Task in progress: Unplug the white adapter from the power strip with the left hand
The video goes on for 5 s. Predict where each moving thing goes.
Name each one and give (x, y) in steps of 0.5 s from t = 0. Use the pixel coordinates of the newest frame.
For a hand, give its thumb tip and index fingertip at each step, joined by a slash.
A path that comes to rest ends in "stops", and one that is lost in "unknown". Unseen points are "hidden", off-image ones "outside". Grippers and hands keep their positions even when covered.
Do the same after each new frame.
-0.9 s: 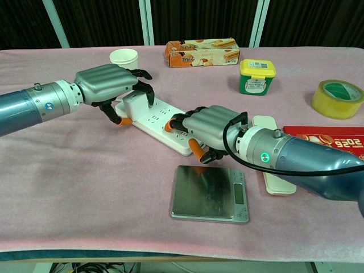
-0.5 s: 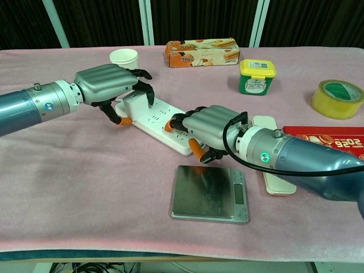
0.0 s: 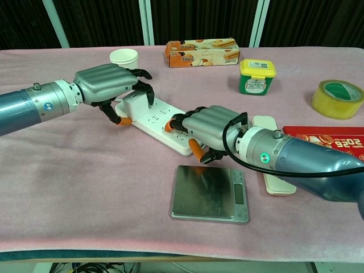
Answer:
white power adapter: (136, 105) (136, 105) (136, 105) (137, 104) (137, 102) (139, 101) (139, 100) (139, 96) (136, 86) (135, 67) (93, 59)
left robot hand: (131, 121)/(151, 105) (132, 122)/(150, 106) (133, 121)/(150, 106) (133, 120)/(150, 105) (134, 118)/(151, 104) (134, 116)/(151, 103) (134, 115)/(151, 101) (134, 111)/(150, 97) (131, 103)/(147, 87) (133, 85)/(148, 68) (93, 81)/(110, 61)
right robot hand: (191, 140)/(167, 130) (191, 141)/(167, 130) (191, 141)/(166, 130) (192, 142)/(166, 130) (192, 142)/(166, 130) (192, 142)/(167, 130) (193, 142)/(167, 130) (193, 142)/(167, 130) (194, 143)/(168, 131) (193, 142)/(168, 131) (209, 109)/(190, 101)

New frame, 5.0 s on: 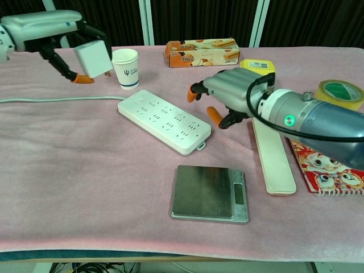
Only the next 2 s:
white power adapter: (93, 59) (44, 102) (15, 137) (8, 149) (7, 150)
left robot hand: (93, 81)/(110, 61) (44, 123)/(62, 103) (20, 140)/(45, 102) outside outside
right robot hand: (209, 109)/(190, 101) (268, 82)/(246, 65) outside outside outside

